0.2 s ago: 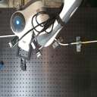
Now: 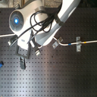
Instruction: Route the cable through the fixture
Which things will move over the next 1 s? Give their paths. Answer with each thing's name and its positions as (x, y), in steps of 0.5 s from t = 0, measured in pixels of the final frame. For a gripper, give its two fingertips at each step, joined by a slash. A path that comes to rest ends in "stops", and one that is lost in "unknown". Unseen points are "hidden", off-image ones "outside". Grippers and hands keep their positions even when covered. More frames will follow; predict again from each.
robot gripper: (28, 36)/(29, 34) (30, 37)/(31, 36) (29, 37)/(30, 35)

